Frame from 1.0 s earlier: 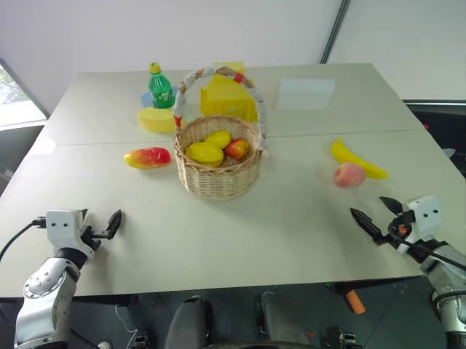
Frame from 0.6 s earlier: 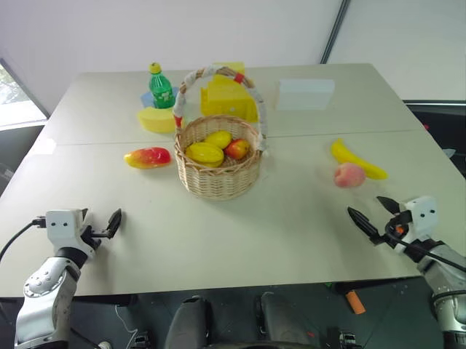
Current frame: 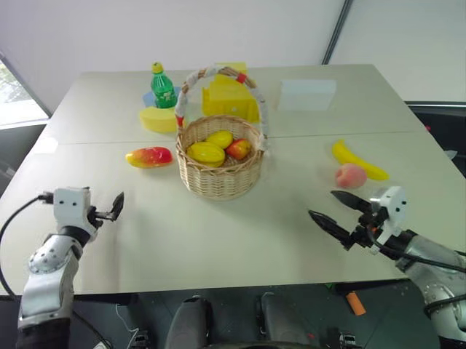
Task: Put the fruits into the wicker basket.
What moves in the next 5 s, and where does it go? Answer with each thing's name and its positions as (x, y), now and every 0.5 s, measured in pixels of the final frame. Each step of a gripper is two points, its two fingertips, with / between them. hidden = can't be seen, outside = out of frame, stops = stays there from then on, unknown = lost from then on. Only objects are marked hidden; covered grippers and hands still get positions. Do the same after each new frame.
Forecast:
red and yellow mango: (149, 157) (149, 157) (150, 152) (140, 127) (226, 121) (231, 163) stops
pink peach: (350, 175) hidden (350, 175) (350, 175) hidden (350, 175) (351, 173) (320, 165) (266, 154) (222, 133) (246, 143)
left gripper: (89, 188)/(123, 192) (120, 148)/(146, 169) (138, 142)/(158, 159) (131, 121)/(146, 137) (217, 116)/(228, 135) (217, 109)/(239, 137) (247, 154)/(263, 189) (234, 165)/(249, 200) (206, 168)/(222, 200) (189, 172)/(208, 201) (199, 166)/(218, 196)
right gripper: (308, 211)/(331, 191) (267, 203)/(282, 163) (258, 212)/(270, 170) (262, 206)/(275, 165) (275, 184)/(294, 151) (301, 174)/(328, 150) (328, 177)/(356, 165) (303, 171)/(328, 158) (254, 162)/(272, 143) (209, 143)/(226, 119) (250, 166)/(269, 128)

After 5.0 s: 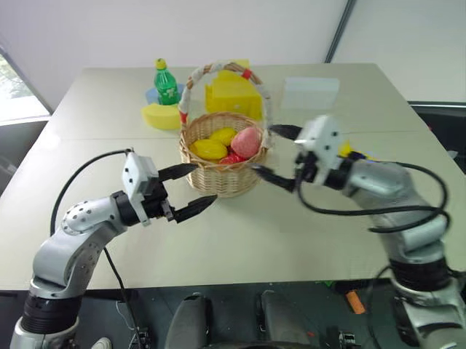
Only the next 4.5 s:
red and yellow mango: (229, 161) (224, 161) (224, 161) (224, 161) (224, 161) hidden hidden hidden (307, 132) hidden
pink peach: (246, 143) (243, 144) (243, 144) (243, 144) hidden hidden (237, 143) (256, 139) (341, 122) (390, 129)
yellow banana: (357, 161) (353, 159) (356, 151) (277, 147) (211, 138) (207, 144) (204, 149) (222, 145) (307, 126) (355, 124)
wicker basket: (221, 142) (221, 142) (221, 142) (221, 142) (220, 142) (217, 141) (214, 140) (233, 134) (322, 110) (371, 114)
yellow star fruit: (206, 150) (206, 150) (206, 150) (206, 150) (205, 150) (202, 149) (200, 149) (218, 143) (301, 120) (349, 120)
yellow lemon: (220, 139) (220, 139) (220, 139) (220, 139) (219, 138) (215, 137) (213, 137) (231, 131) (317, 112) (366, 117)
red apple: (239, 148) (239, 148) (239, 148) (239, 148) hidden hidden (232, 147) (249, 142) (321, 121) hidden
left gripper: (199, 166)/(218, 196) (237, 161)/(253, 196) (232, 169)/(248, 204) (187, 159)/(207, 188) (185, 162)/(205, 190) (192, 160)/(212, 188) (199, 160)/(221, 188) (201, 161)/(222, 188) (207, 160)/(227, 187) (212, 156)/(232, 184)
right gripper: (250, 166)/(269, 128) (338, 164)/(356, 149) (344, 159)/(353, 148) (273, 161)/(282, 147) (221, 150)/(231, 133) (241, 147)/(257, 131) (254, 140)/(275, 126) (274, 126)/(284, 123) (365, 110)/(374, 107) (410, 119)/(420, 118)

